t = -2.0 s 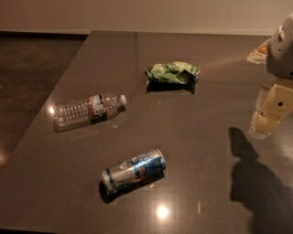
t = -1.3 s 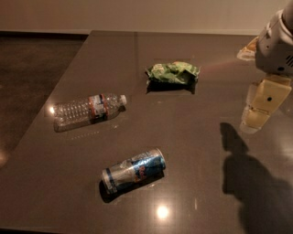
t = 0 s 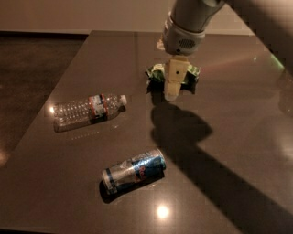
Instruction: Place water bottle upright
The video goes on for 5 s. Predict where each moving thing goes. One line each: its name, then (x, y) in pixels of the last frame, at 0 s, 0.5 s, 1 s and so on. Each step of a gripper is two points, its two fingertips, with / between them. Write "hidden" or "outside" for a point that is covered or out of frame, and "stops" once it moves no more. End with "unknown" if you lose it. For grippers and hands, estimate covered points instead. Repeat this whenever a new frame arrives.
clear plastic water bottle: (89, 109) (89, 109) (89, 109) (89, 109) (89, 109) (89, 109) (89, 109) (102, 95) (115, 81) (131, 66) (147, 70)
robot gripper: (170, 99)/(158, 46) (152, 102)/(137, 51) (136, 111)/(117, 62) (126, 119)/(108, 72) (115, 127)/(98, 81) (110, 125)/(97, 85) (105, 117)/(100, 96) (119, 101)/(113, 81) (133, 85)/(125, 67) (150, 69)/(138, 50) (165, 69)/(152, 49)

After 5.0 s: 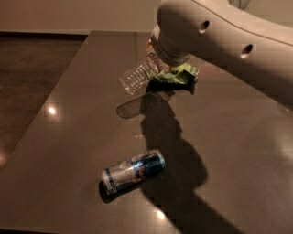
clear plastic water bottle: (147, 70) (146, 73) (145, 69) (140, 68) (129, 63) (126, 64) (135, 66) (123, 67) (120, 71) (118, 76) (117, 80)
robot gripper: (165, 69)/(152, 49) (164, 70)/(149, 52) (162, 67)/(147, 49) (152, 61)/(145, 52) (128, 42)/(143, 59) (126, 46)/(139, 58) (130, 54)/(142, 57) (115, 58)/(132, 58) (111, 64)/(130, 60) (108, 71)/(128, 62) (107, 78)/(127, 66)

